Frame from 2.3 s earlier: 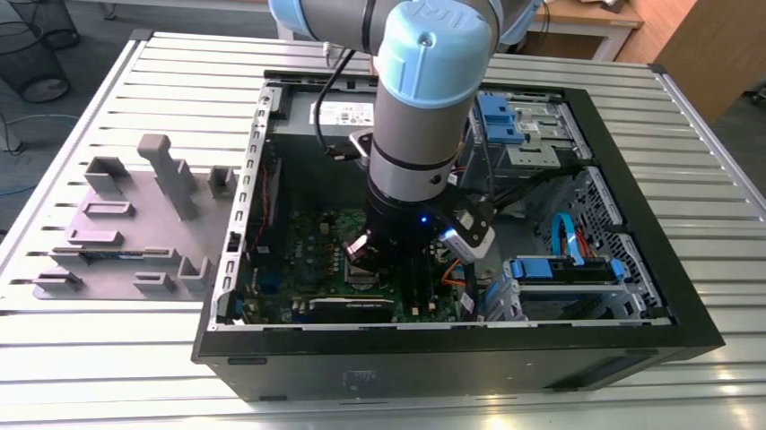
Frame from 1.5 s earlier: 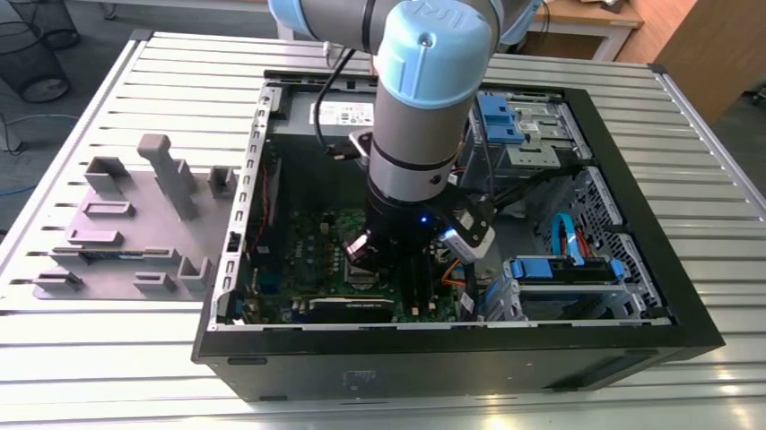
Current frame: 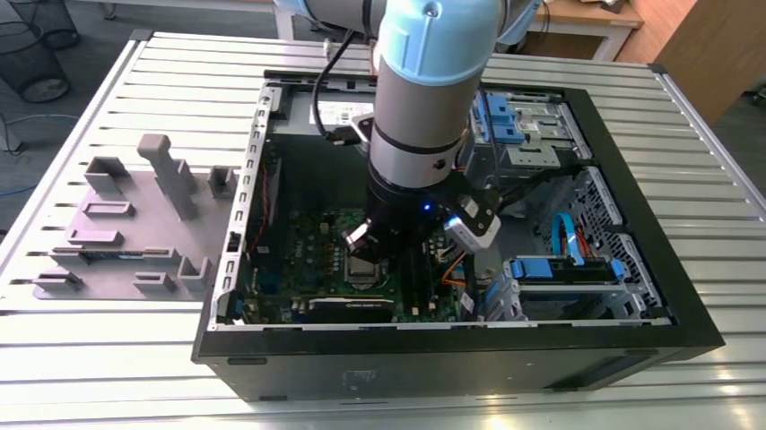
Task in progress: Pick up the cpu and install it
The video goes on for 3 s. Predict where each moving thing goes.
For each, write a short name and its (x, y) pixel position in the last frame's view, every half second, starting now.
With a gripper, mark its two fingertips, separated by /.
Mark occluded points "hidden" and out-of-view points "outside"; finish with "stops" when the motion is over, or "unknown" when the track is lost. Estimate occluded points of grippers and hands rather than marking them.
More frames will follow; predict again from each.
gripper: (394, 275)/(394, 275) (387, 275)/(387, 275) (379, 274)/(379, 274) (378, 272)/(377, 272) (377, 270)/(377, 270) stops

